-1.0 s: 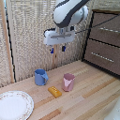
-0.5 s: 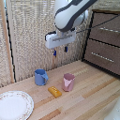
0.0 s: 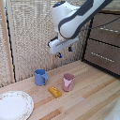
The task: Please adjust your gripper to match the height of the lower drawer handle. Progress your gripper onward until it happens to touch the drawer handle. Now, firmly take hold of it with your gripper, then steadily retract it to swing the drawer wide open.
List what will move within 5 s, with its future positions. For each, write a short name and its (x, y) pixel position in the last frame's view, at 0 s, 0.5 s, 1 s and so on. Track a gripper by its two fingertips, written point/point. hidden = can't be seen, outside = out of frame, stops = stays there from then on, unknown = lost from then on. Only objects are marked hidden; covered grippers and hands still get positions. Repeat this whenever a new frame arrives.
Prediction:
brown fabric drawer with metal handle: (105, 57) (105, 57) (105, 57) (105, 57) (105, 57) (105, 57) (105, 57) (105, 57) (105, 57) (105, 58) (102, 59)
gripper: (70, 51)/(61, 56) (73, 52)/(65, 59) (77, 53)/(71, 61) (82, 52)/(76, 61) (87, 53)/(82, 62) (95, 53)/(90, 61) (101, 53)/(96, 61) (105, 53)/(101, 61) (105, 57)/(103, 61) (103, 58)/(103, 59) (94, 61)/(94, 62)

